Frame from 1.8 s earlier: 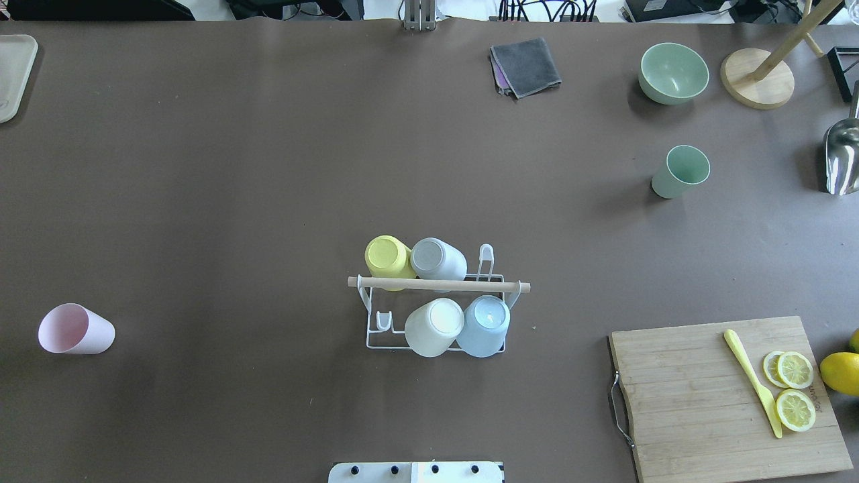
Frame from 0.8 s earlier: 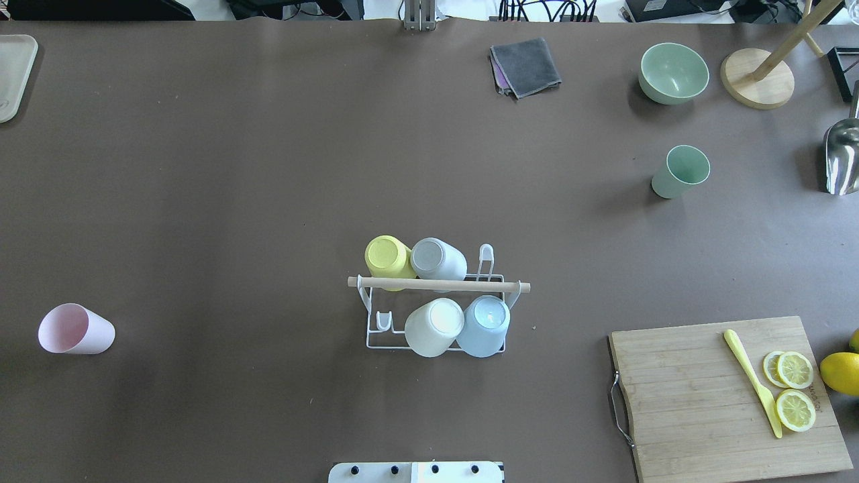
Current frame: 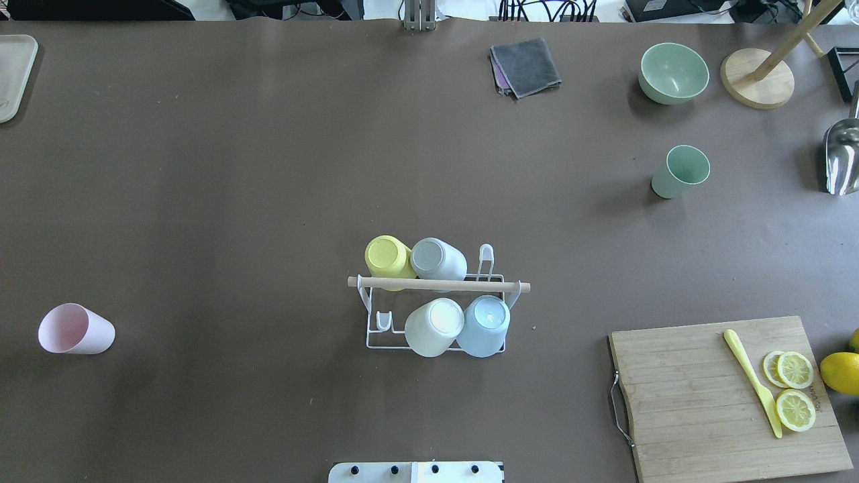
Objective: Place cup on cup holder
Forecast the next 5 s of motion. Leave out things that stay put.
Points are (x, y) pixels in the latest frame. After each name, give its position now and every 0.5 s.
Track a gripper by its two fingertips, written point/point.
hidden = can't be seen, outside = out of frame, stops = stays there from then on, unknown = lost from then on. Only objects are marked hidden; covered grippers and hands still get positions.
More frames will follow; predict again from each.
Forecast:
robot's left gripper: outside outside outside outside outside outside outside (52, 212)/(72, 264) (88, 264)/(98, 316) (97, 298)/(102, 350) (80, 304)/(83, 356)
robot's right gripper: outside outside outside outside outside (842, 162)/outside (788, 155)/(833, 142) (722, 157)/(766, 139) (678, 168)/(719, 143) (672, 163)/(711, 136) (662, 147)/(695, 116)

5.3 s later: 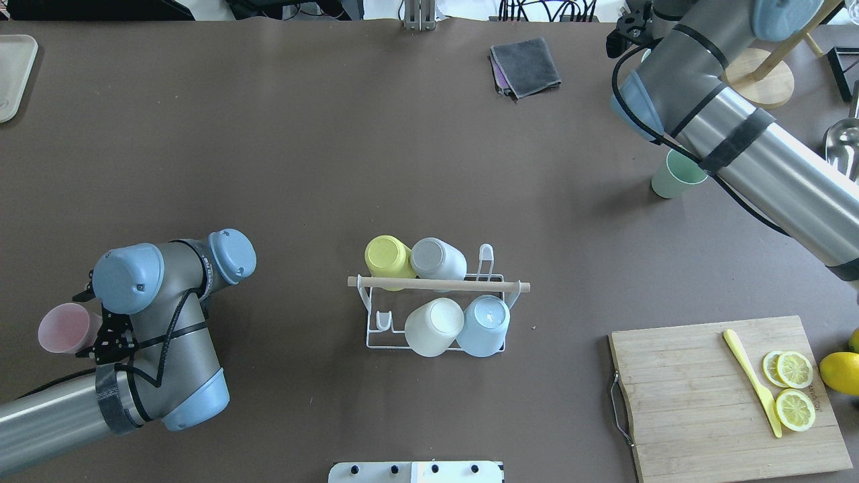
pink cup: (77, 330) (73, 331) (68, 332) (62, 332) (61, 322) (60, 273) (59, 224) (67, 182) (87, 147) (116, 116) (165, 95)
robot's left gripper: (72, 307)/(75, 359) (64, 311)/(67, 362) (56, 314)/(59, 365) (49, 317)/(54, 366) (53, 320)/(56, 361) (53, 306)/(56, 345) (27, 235)/(27, 277) (29, 158)/(37, 201) (52, 120)/(65, 163) (97, 94)/(117, 136) (157, 67)/(179, 108)
robot's right gripper: (656, 145)/(687, 112) (658, 160)/(686, 126) (660, 169)/(686, 134) (662, 168)/(678, 130) (659, 178)/(671, 140) (662, 183)/(674, 146) (666, 189)/(678, 152) (669, 193)/(682, 157) (669, 197)/(681, 161) (668, 201)/(679, 167) (673, 197)/(679, 170)

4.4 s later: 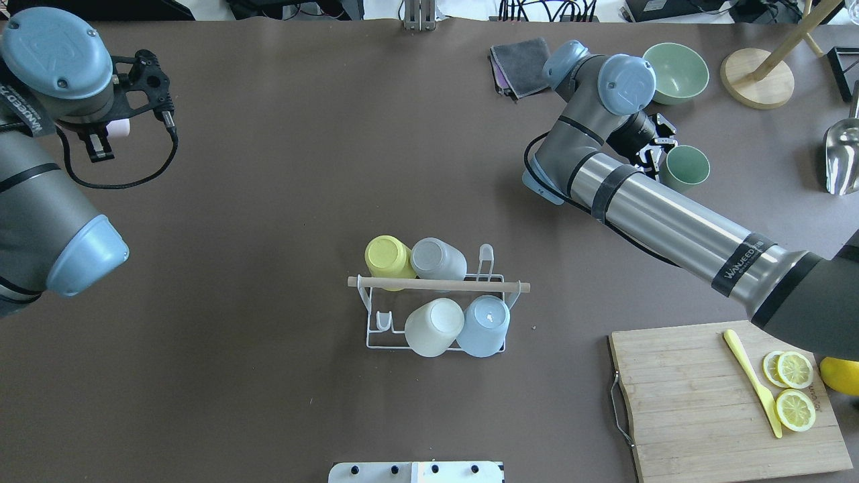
pink cup: (102, 122) (152, 101) (202, 79) (262, 131) (324, 199) (380, 264) (378, 303) (376, 326) (374, 325) (378, 323) (383, 322)
green cup: (680, 172) (679, 167) (678, 163) (658, 146) (635, 127) (612, 107) (591, 94) (561, 87) (525, 111) (516, 150) (520, 187)
robot's left gripper: (85, 99)/(103, 142) (140, 75)/(162, 116) (193, 59)/(215, 100) (230, 69)/(255, 110) (310, 133)/(331, 180) (404, 241)/(418, 296) (413, 290)/(421, 347) (402, 296)/(409, 351) (397, 296)/(403, 349) (400, 295)/(406, 345) (405, 295)/(412, 344)
robot's right gripper: (667, 201)/(679, 165) (672, 199)/(679, 170) (668, 188)/(673, 160) (658, 180)/(664, 150) (640, 154)/(649, 127) (598, 122)/(610, 98) (576, 105)/(591, 82) (551, 95)/(567, 71) (498, 131)/(514, 103) (495, 162)/(507, 127) (511, 200)/(518, 159)

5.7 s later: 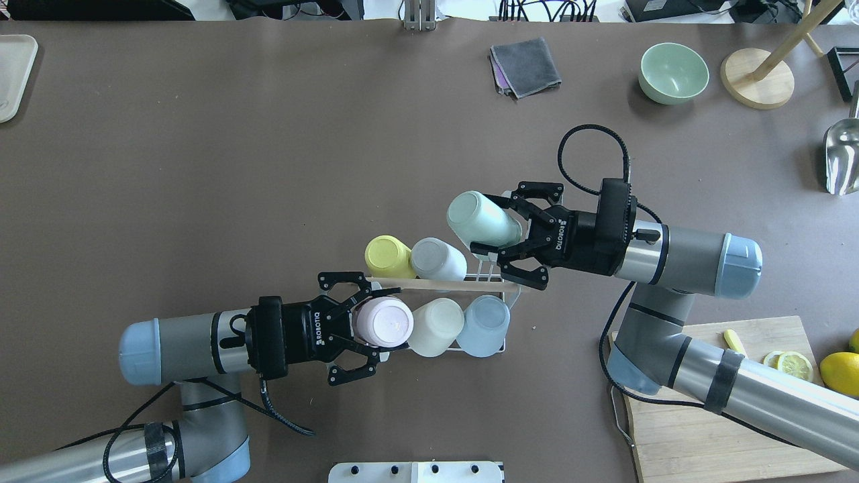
green cup: (485, 224) (486, 231) (487, 236) (489, 239) (489, 243) (488, 252) (486, 258) stops
robot's left gripper: (404, 295)/(410, 343) (404, 295)/(411, 343) (407, 294)/(414, 342) (403, 286)/(412, 350) (403, 286)/(412, 350) (409, 274)/(419, 340) (389, 231)/(402, 295) (322, 184)/(339, 241) (207, 161)/(231, 212) (91, 171)/(127, 215) outside/(30, 191)
robot's right gripper: (470, 240)/(481, 197) (470, 251)/(482, 208) (471, 255)/(484, 212) (472, 256)/(485, 213) (474, 259)/(487, 217) (482, 269)/(498, 212) (503, 268)/(517, 212) (589, 246)/(592, 196) (680, 207)/(690, 174) (742, 166)/(770, 150) (836, 152)/outside

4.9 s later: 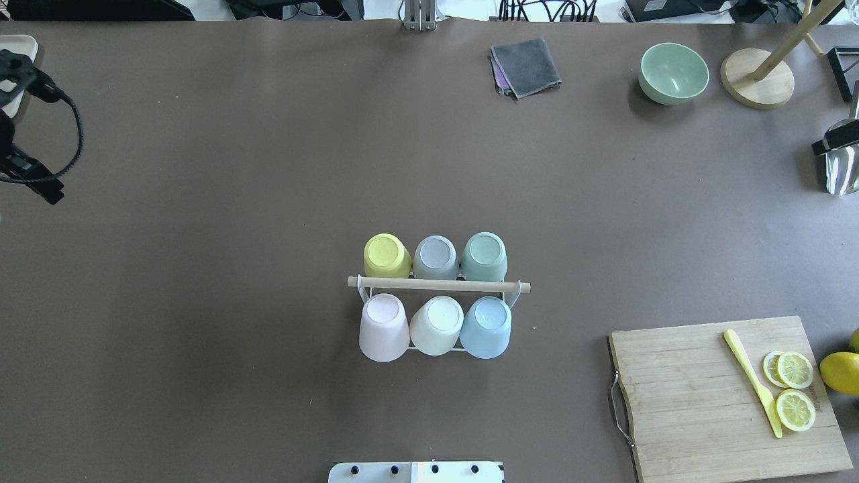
robot's left gripper: (1, 170)/(49, 200) outside outside outside outside outside outside outside stops
robot's right gripper: (818, 152)/outside outside outside outside outside outside outside outside stops

